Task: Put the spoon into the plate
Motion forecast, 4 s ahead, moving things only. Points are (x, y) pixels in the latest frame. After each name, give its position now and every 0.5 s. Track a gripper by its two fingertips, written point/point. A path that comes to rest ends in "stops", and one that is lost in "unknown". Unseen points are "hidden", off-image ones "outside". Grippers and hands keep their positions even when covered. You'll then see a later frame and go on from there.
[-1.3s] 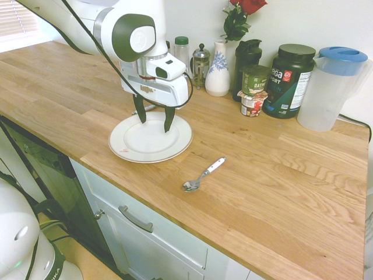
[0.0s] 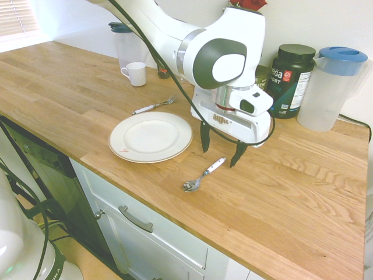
white-handled metal spoon: (205, 174) (205, 174) (205, 174) (204, 173) (206, 149) (167, 127) (148, 121) (145, 127) (142, 130)
gripper: (232, 164)/(208, 150) (228, 168)/(208, 156) (224, 167)/(212, 160) (218, 164)/(217, 163) (220, 138)/(219, 137) (172, 105)/(171, 105) (160, 113)/(159, 113) (158, 119)/(157, 118) (155, 121)/(154, 121)

